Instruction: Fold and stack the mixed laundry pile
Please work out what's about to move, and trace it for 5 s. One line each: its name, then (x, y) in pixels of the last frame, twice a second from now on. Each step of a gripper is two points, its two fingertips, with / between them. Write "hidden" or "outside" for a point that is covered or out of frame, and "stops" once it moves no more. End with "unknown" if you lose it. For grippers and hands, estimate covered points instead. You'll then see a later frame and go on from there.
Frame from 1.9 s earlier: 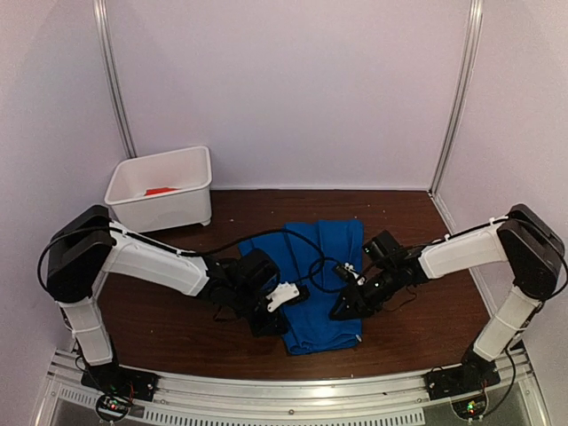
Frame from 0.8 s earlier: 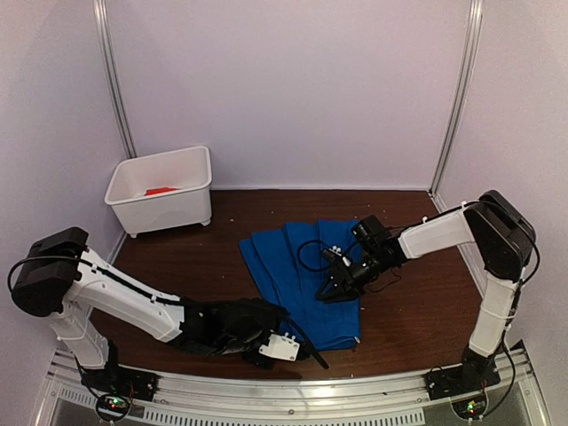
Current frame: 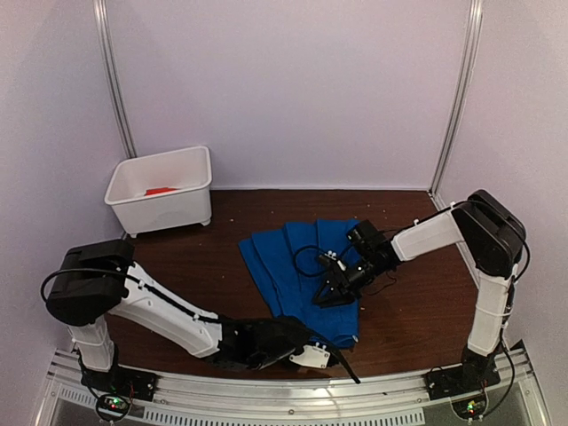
blue garment: (311, 278) (305, 298) (301, 305) (295, 296) (294, 292) (293, 289) (291, 287) (294, 274) (301, 263) (304, 261) (330, 250)
robot's left gripper: (309, 331)/(309, 333) (300, 345)/(299, 348) (293, 318)/(292, 321) (295, 266)/(296, 269) (288, 261)/(288, 263) (267, 229)/(278, 243) (267, 267)/(275, 272) (275, 270)/(284, 270) (243, 231)/(267, 233) (196, 202)/(228, 201) (192, 209)/(224, 208)
robot's right gripper: (313, 302)/(319, 306) (310, 233)/(320, 235) (303, 264)/(311, 264) (304, 274)/(308, 274) (303, 265)/(310, 265) (343, 201)/(356, 206) (312, 260)/(323, 265) (307, 259)/(317, 265) (321, 232)/(339, 232) (294, 262)/(318, 253) (326, 254)/(352, 249)

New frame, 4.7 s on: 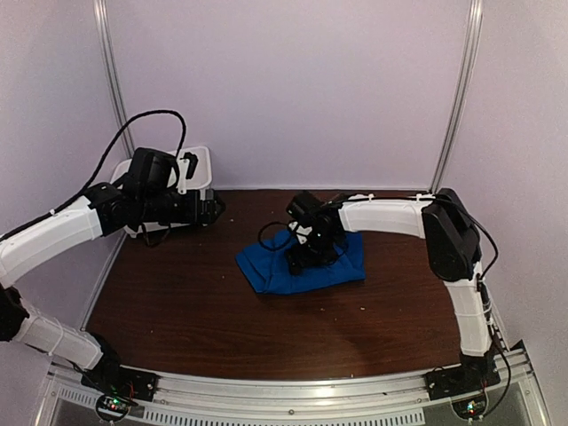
blue garment: (304, 261) (344, 244) (384, 228) (390, 225) (390, 225) (393, 219) (395, 213) stops
robot's left gripper: (192, 207)/(224, 206) (198, 209)/(230, 210) (203, 207)/(234, 207) (197, 200)/(228, 200) (186, 202)/(216, 200) (178, 203)/(208, 200) (173, 198)/(203, 194) (133, 147)/(161, 139) (152, 192)/(178, 190) (148, 209)/(172, 206) (160, 205)/(162, 205)
robot's right gripper: (293, 272)/(319, 263) (356, 248)/(380, 244) (382, 235)/(403, 228) (393, 231)/(420, 230) (383, 263)/(410, 266) (387, 242)/(412, 245) (391, 231)/(415, 233) (402, 184)/(432, 186) (401, 193)/(431, 195) stops

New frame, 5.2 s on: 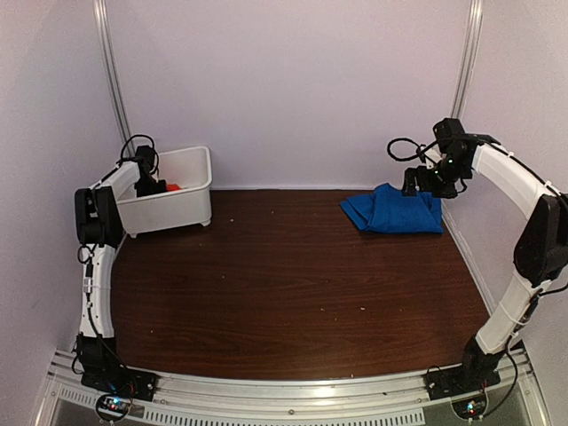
orange t-shirt: (165, 197) (193, 175) (221, 153) (244, 182) (265, 241) (286, 297) (299, 283) (303, 277) (295, 281) (296, 281) (305, 278)
robot's left gripper: (160, 203)/(162, 203) (151, 126)/(154, 126) (185, 79)/(186, 78) (204, 156)/(227, 156) (181, 256)/(205, 261) (201, 316)/(223, 322) (228, 333)/(228, 333) (212, 282)/(212, 282) (210, 295)/(222, 299) (240, 315)/(254, 327) (247, 331)/(249, 333)
robot's right gripper: (403, 194)/(432, 195) (394, 192)/(424, 194) (383, 188)/(412, 191) (407, 176)/(438, 179) (369, 259)/(394, 260) (360, 306)/(385, 306) (356, 306)/(361, 305) (384, 277)/(385, 277) (375, 277)/(375, 277) stops

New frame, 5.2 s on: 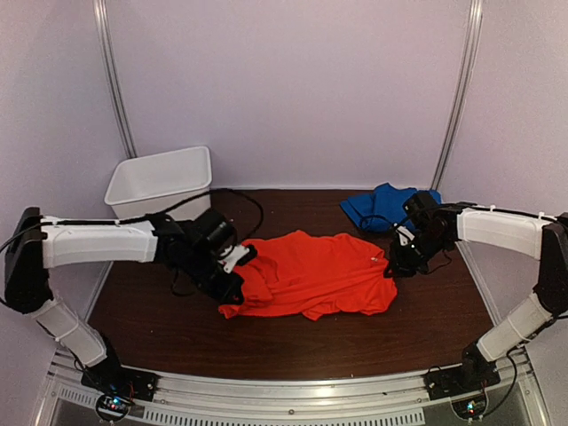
orange t-shirt: (311, 276) (302, 279) (300, 279) (300, 278) (299, 278) (297, 285) (293, 281) (292, 281) stops
robot's left gripper: (240, 301)/(241, 301) (206, 311)/(206, 311) (206, 307)/(207, 307) (204, 306)/(205, 306) (202, 302)/(203, 302) (192, 307)/(192, 306) (200, 302)/(201, 302) (202, 301)/(203, 300) (201, 311)/(202, 311) (190, 333)/(201, 329) (188, 332)/(201, 326)
robot's right gripper: (385, 275)/(386, 276) (385, 247)/(399, 249) (379, 308)/(394, 311) (370, 301)/(390, 306) (385, 282)/(385, 282) (392, 269)/(392, 269) (362, 241)/(378, 246) (380, 286)/(394, 290) (376, 287)/(380, 288) (379, 288)/(380, 288) (381, 289)/(381, 289)

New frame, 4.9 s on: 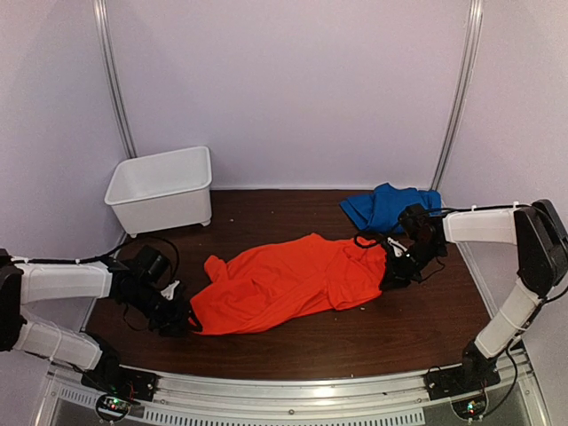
orange t-shirt: (288, 283) (288, 283) (290, 282) (300, 236) (308, 139) (312, 157) (311, 160) (317, 261) (301, 307) (291, 308) (284, 297)
robot's left gripper: (188, 334)/(201, 328) (175, 329)/(191, 325) (190, 323)/(191, 323) (193, 199)/(193, 199) (163, 54)/(163, 54) (165, 73)/(165, 73) (73, 62)/(72, 61) (130, 124)/(130, 124) (179, 269)/(180, 269) (183, 244)/(183, 243) (176, 241)/(177, 240)
robot's right gripper: (381, 288)/(381, 288) (382, 288)/(383, 288) (383, 287)/(384, 287) (404, 182)/(404, 182) (453, 38)/(453, 39) (460, 42)/(460, 43) outside (499, 64)/(499, 65) (395, 229)/(396, 229) (378, 186)/(379, 187) (352, 189)/(353, 190)

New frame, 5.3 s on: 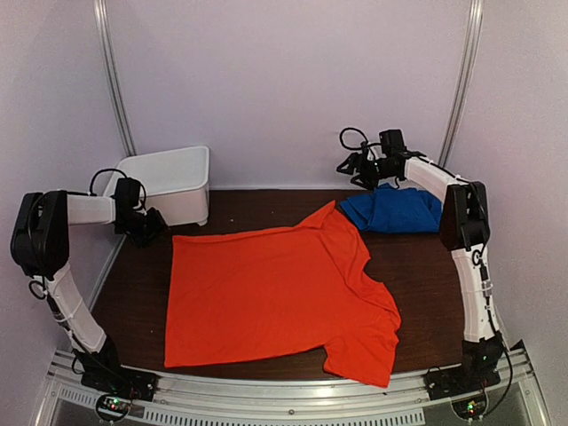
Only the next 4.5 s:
orange t-shirt: (281, 296) (281, 296) (281, 296) (281, 296) (281, 295) (274, 293) (267, 292) (271, 293) (283, 292) (284, 292)
robot's left gripper: (158, 240)/(170, 229) (171, 244)/(182, 238) (214, 229)/(222, 232) (211, 252)/(218, 257) (200, 264)/(206, 268) (181, 259)/(187, 262) (183, 250)/(196, 256) (182, 268)/(194, 272) (177, 272)/(190, 276) (182, 268)/(197, 272)
robot's right gripper: (339, 170)/(353, 181) (333, 201)/(344, 208) (333, 239)/(342, 241) (362, 246)/(375, 248) (372, 253)/(373, 253) (391, 231)/(392, 231) (368, 247)/(380, 248) (369, 284)/(371, 284) (386, 277)/(398, 279) (371, 252)/(381, 253)

